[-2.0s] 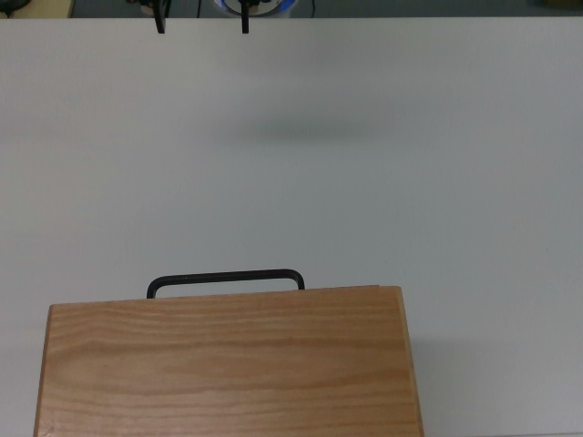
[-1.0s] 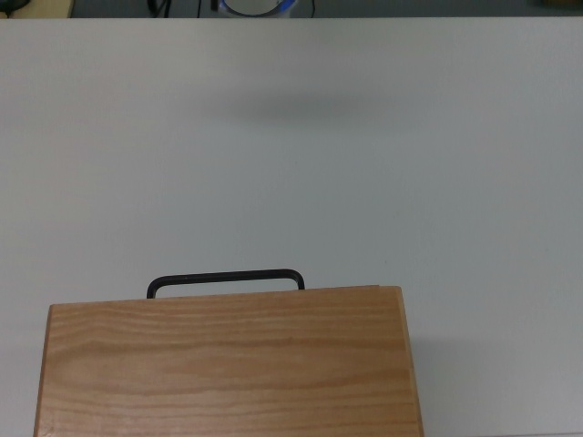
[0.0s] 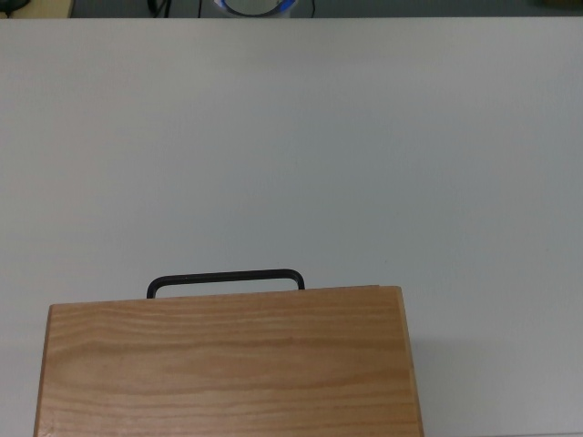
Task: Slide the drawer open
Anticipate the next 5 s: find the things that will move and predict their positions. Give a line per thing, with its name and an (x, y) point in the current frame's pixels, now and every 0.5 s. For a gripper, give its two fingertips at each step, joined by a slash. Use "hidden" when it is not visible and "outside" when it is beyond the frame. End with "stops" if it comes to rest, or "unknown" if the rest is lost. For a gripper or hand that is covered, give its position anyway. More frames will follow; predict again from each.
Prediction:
wooden drawer with black handle: (230, 402) (230, 402) (230, 402) (230, 402) (230, 402) (230, 402) (230, 400) (229, 388) (228, 359) (228, 292) (227, 249)
gripper: outside outside (209, 48)/(201, 72) (228, 150)/(222, 176) (225, 221)/(217, 254) (222, 248)/(217, 282) (219, 266)/(219, 283) (217, 273)/(217, 279) (213, 247)/(214, 254) (203, 186)/(204, 194) (191, 146)/(192, 155)

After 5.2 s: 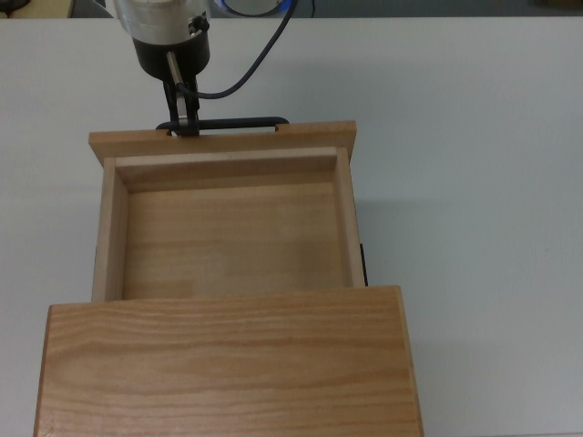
wooden drawer with black handle: (227, 233) (227, 212) (227, 205) stops
gripper: (191, 131)/(191, 140) (191, 105)/(192, 115) (190, 92)/(191, 101) (179, 50)/(180, 58) outside/(180, 14) outside outside outside (144, 2)/(217, 14) (135, 6)/(208, 15) (145, 8)/(218, 15)

